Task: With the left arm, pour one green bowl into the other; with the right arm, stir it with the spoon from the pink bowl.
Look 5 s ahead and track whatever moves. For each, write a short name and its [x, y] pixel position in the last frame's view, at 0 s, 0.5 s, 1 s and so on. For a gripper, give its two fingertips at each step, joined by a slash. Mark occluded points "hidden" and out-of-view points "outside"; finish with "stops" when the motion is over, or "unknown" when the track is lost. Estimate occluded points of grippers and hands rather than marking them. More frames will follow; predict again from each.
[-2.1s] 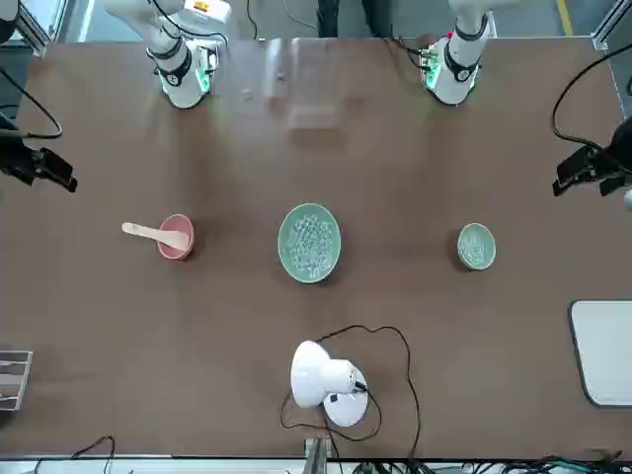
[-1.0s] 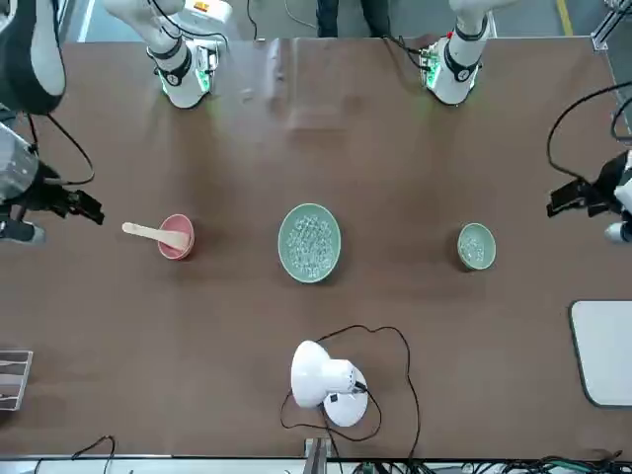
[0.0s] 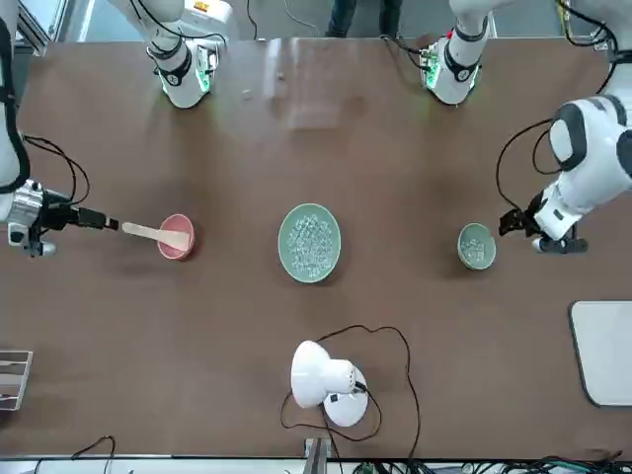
small green bowl: [476, 247] [476, 247] [476, 247] [476, 247] [478, 250] [482, 252] [467, 244] [438, 234] [404, 223] [381, 223] [372, 243]
left gripper: [117, 229]/[117, 222] [113, 231]/[114, 224] [126, 233]/[128, 227] [132, 233]/[135, 225] [132, 234]/[140, 224] [128, 230]/[140, 219] [127, 231]/[138, 218] [129, 232]/[138, 221] stops
right gripper: [501, 235]/[500, 226] [489, 247]/[488, 236] [484, 250]/[487, 239] [483, 251]/[488, 243] [490, 252]/[492, 246] [495, 252]/[497, 247] [479, 240]/[482, 235] [446, 225]/[449, 220] [406, 211]/[410, 205] [389, 206]/[393, 200] [378, 221]/[383, 217]

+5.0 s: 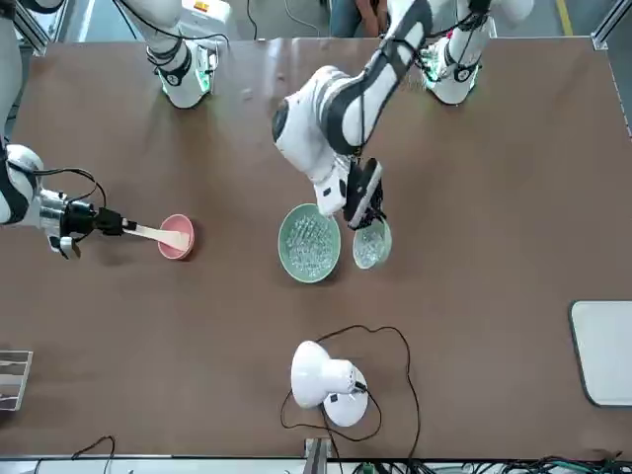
small green bowl: [372, 243] [357, 247] [343, 245] [330, 243] [328, 241] [332, 234] [337, 232] [349, 236] [369, 238] [413, 239] [466, 238]
flat wooden spoon: [158, 235] [158, 235] [158, 235] [158, 235] [158, 235] [155, 233] [149, 230] [148, 229] [163, 230] [213, 227] [267, 215]
left gripper: [129, 233]/[136, 225] [130, 233]/[136, 226] [131, 233]/[136, 227] [132, 232]/[136, 228] [132, 232]/[135, 228] [128, 230]/[131, 227] [121, 228]/[124, 224] [118, 228]/[120, 224] [132, 228]/[134, 224] [187, 220]/[191, 215] [252, 203]/[256, 199]
right gripper: [378, 221]/[383, 217] [363, 226]/[368, 222] [348, 225]/[354, 222] [334, 223]/[341, 220] [333, 221]/[341, 220] [337, 213]/[344, 211] [342, 211]/[349, 209] [352, 216]/[358, 212] [371, 218]/[376, 214] [416, 221]/[421, 217] [471, 229]/[475, 225]

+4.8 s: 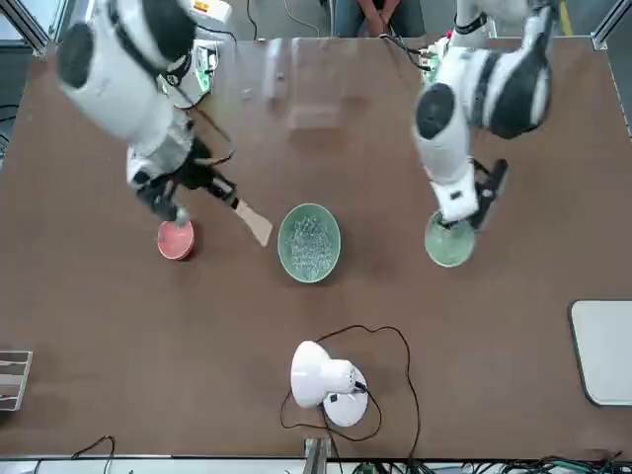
small green bowl: [450, 238] [483, 241] [484, 250] [475, 256] stops
flat wooden spoon: [252, 218] [286, 215] [300, 226] [302, 231] [300, 238] [298, 246] [302, 245] [309, 239] [306, 246] [299, 242] [295, 229]
left gripper: [234, 207]/[238, 202] [275, 202]/[278, 199] [295, 217]/[299, 215] [299, 221]/[303, 219] [298, 229]/[302, 227] [297, 238]/[301, 236] [301, 237]/[305, 235] [307, 231]/[311, 230] [303, 239]/[307, 238] [296, 236]/[301, 234] [292, 221]/[297, 219]
right gripper: [453, 225]/[458, 221] [490, 236]/[494, 231] [495, 250]/[499, 245] [489, 257]/[493, 252] [502, 260]/[501, 253] [515, 263]/[510, 253] [533, 247]/[527, 237] [555, 213]/[550, 203] [559, 199]/[554, 188] [549, 194]/[547, 183] [550, 186]/[547, 176]

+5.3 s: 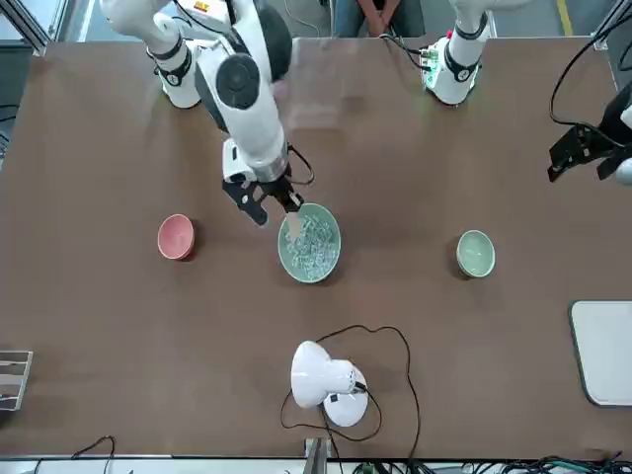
flat wooden spoon: [293, 220] [253, 221] [214, 222] [181, 222] [161, 222] [143, 222] [143, 226] [147, 231] [149, 232] stops
left gripper: [289, 212]/[294, 210] [244, 215]/[249, 212] [199, 218]/[203, 213] [162, 219]/[166, 214] [138, 219]/[141, 214] [117, 218]/[119, 213] [115, 221]/[117, 216] [119, 227]/[122, 222] [122, 227]/[124, 223] [125, 226]/[127, 221] [127, 227]/[130, 222]
right gripper: [551, 182]/[548, 171] [560, 179]/[556, 169] [568, 177]/[565, 166] [573, 175]/[569, 164] [571, 174]/[568, 163] [569, 172]/[566, 161] [573, 174]/[570, 163] [577, 175]/[574, 164] stops

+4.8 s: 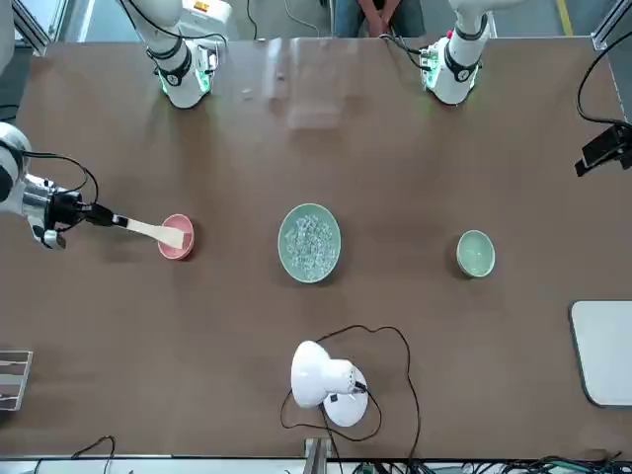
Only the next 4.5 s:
left gripper: [125, 226]/[128, 221] [128, 227]/[131, 222] [130, 227]/[133, 222] [129, 228]/[133, 222] [127, 231]/[132, 221] [127, 234]/[129, 222] [108, 237]/[113, 226] [95, 233]/[99, 224] [93, 219]/[96, 210] [94, 206]/[97, 198]

